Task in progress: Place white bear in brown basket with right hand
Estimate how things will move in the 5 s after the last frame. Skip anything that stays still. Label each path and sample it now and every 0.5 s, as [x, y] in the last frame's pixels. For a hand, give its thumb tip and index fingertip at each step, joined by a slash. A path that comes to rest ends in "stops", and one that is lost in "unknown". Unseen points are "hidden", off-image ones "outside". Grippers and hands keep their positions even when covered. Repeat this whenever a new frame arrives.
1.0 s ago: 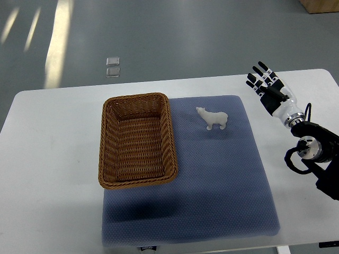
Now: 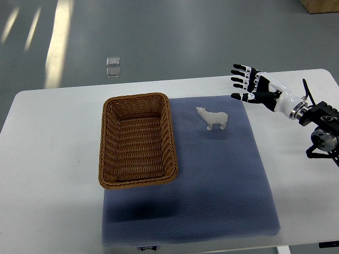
white toy polar bear: [213, 118] [213, 118] [213, 118] [212, 118] [212, 118] [185, 118] [159, 118] [132, 119] [133, 146] [131, 164] [131, 164]
black and white robot hand: [231, 96]/[234, 85] [224, 111]/[221, 86] [220, 126]/[209, 97] [217, 127]/[208, 105] [215, 124]/[208, 111] [190, 124]/[181, 111] [165, 123]/[153, 112] [140, 123]/[126, 112] [147, 127]/[124, 110] [170, 102]/[157, 77] [205, 86]/[215, 80]

